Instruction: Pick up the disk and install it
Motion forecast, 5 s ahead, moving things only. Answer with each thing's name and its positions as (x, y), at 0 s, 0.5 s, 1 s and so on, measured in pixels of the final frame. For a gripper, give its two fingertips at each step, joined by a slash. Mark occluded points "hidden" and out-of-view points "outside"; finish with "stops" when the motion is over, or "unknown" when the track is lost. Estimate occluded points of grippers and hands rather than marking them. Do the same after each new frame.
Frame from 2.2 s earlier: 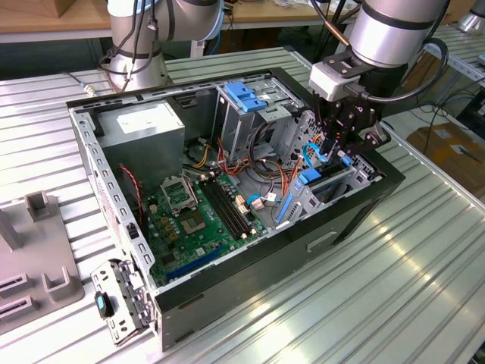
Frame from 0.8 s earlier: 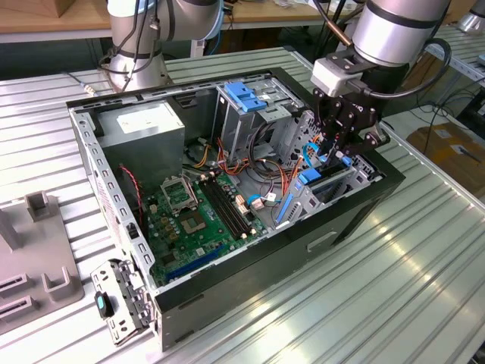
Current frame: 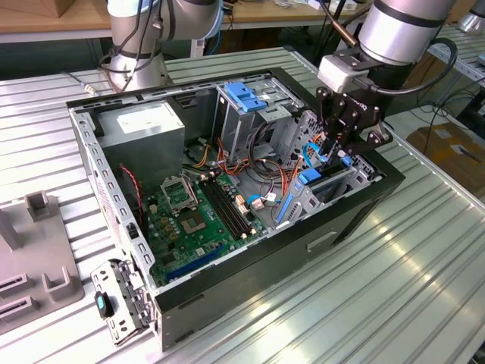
gripper: (329, 151)/(337, 159) (332, 150)/(340, 158) (332, 150)/(340, 158) (332, 150)/(340, 158) (334, 149)/(342, 157) (337, 148)/(345, 156) (341, 147)/(349, 154) stops

